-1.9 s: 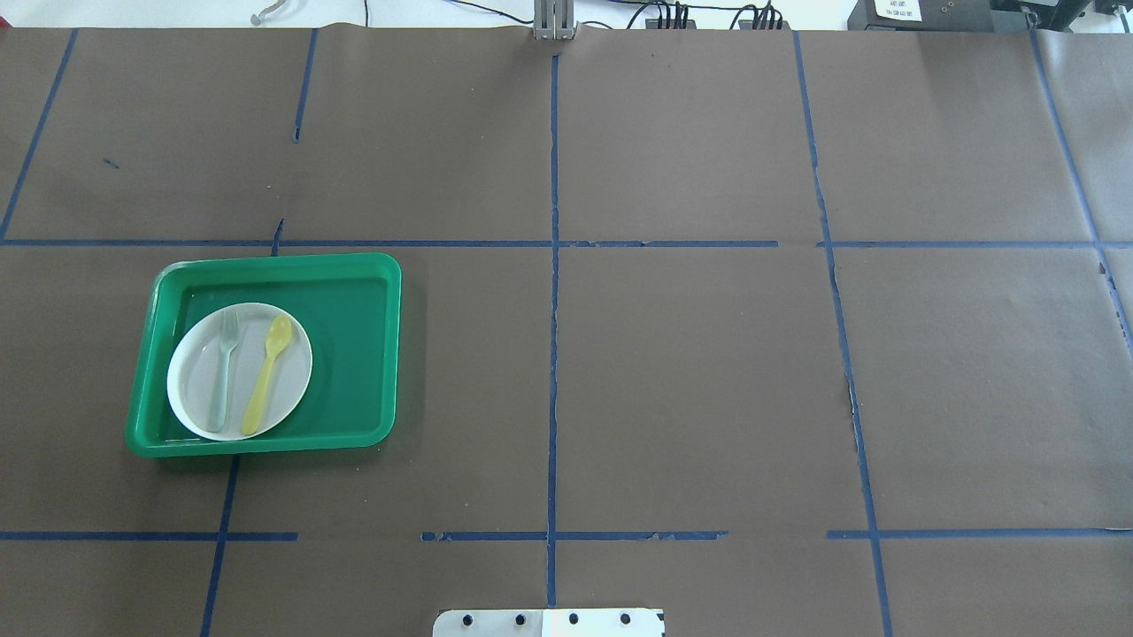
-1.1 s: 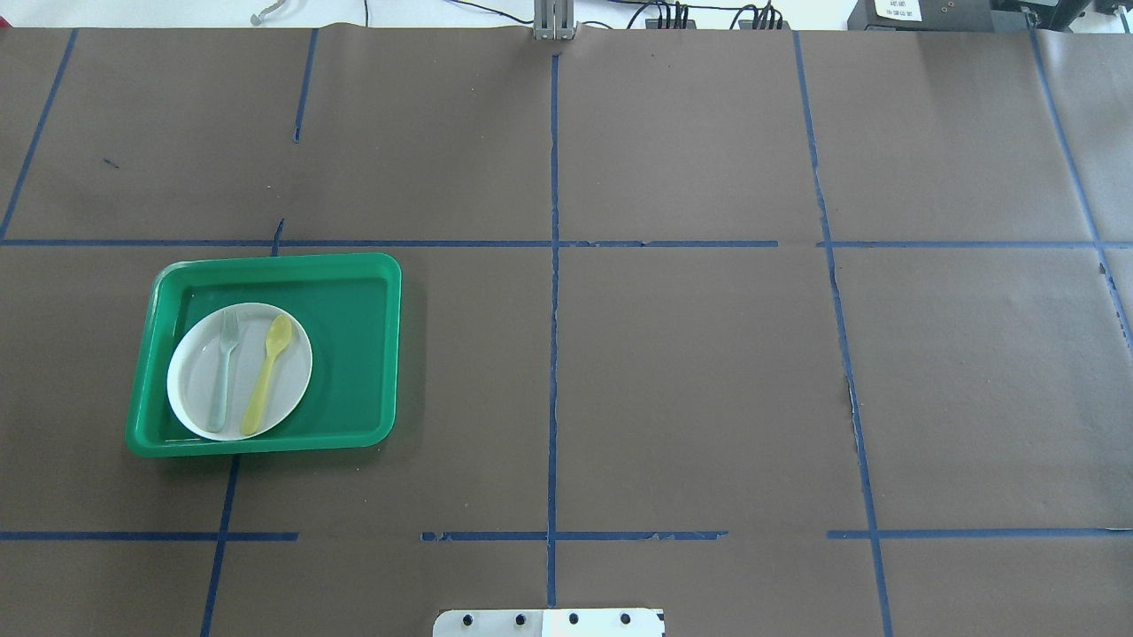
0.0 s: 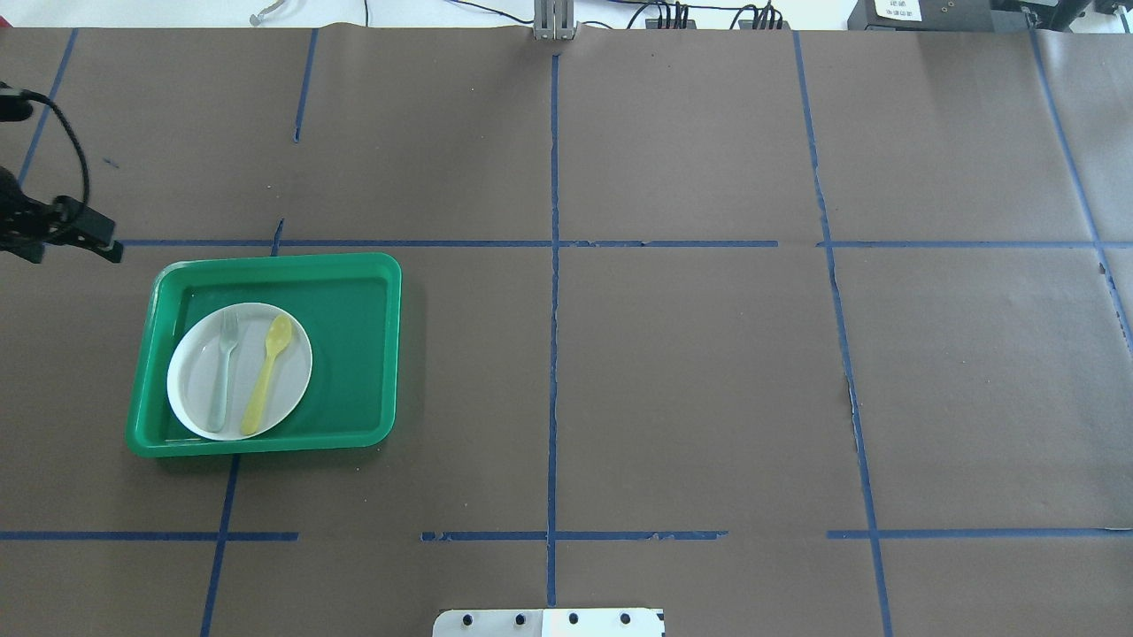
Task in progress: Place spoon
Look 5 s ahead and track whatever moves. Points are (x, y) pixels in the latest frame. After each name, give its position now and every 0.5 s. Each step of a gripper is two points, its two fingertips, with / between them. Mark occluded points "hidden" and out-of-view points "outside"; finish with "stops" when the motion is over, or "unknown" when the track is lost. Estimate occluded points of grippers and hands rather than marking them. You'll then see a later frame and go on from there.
yellow plastic spoon: (267, 375) (267, 375) (267, 375) (267, 375) (267, 375) (268, 375) (269, 368) (265, 341) (262, 314) (278, 307) (320, 332)
robot's left gripper: (98, 279)/(172, 277) (192, 335)/(259, 331) (225, 357)/(280, 354) (242, 364)/(287, 362) (249, 369)/(289, 367) (253, 369)/(286, 368) (263, 369)/(273, 369) (240, 345)/(251, 344) (213, 299)/(225, 299) (290, 306)/(301, 305) (320, 328)/(331, 327)

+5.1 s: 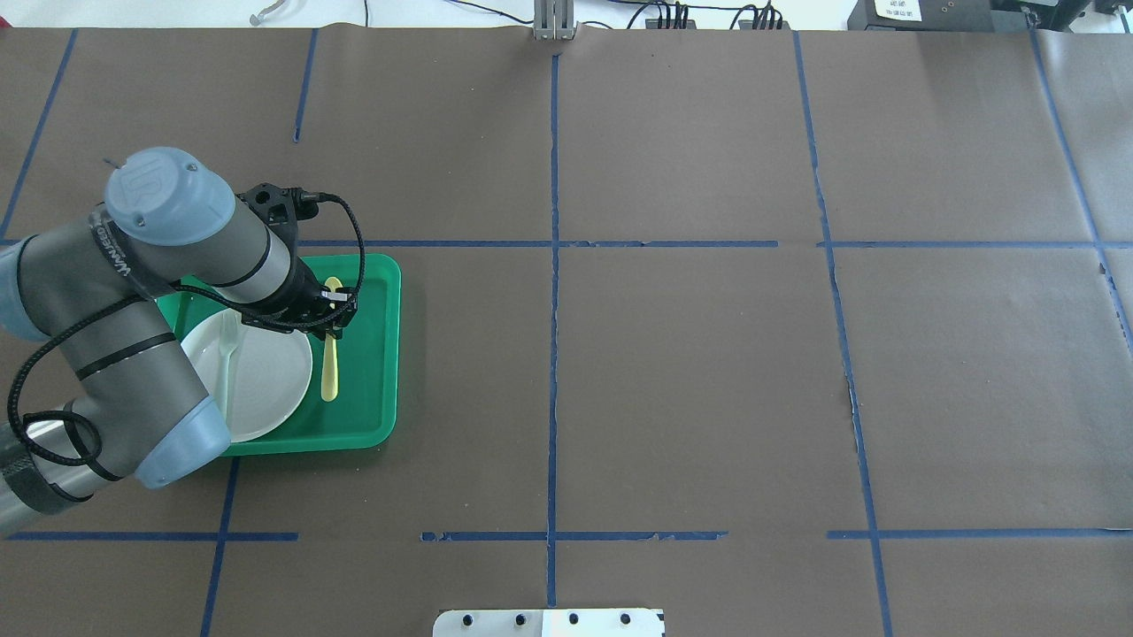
yellow plastic spoon: (331, 338) (344, 360) (349, 368) stops
robot's left gripper: (326, 335)/(337, 333) (341, 362)/(352, 361) (345, 365)/(355, 364) (341, 361)/(357, 360) (307, 341)/(372, 336) (253, 270)/(326, 271) (148, 219)/(227, 230) outside outside outside outside

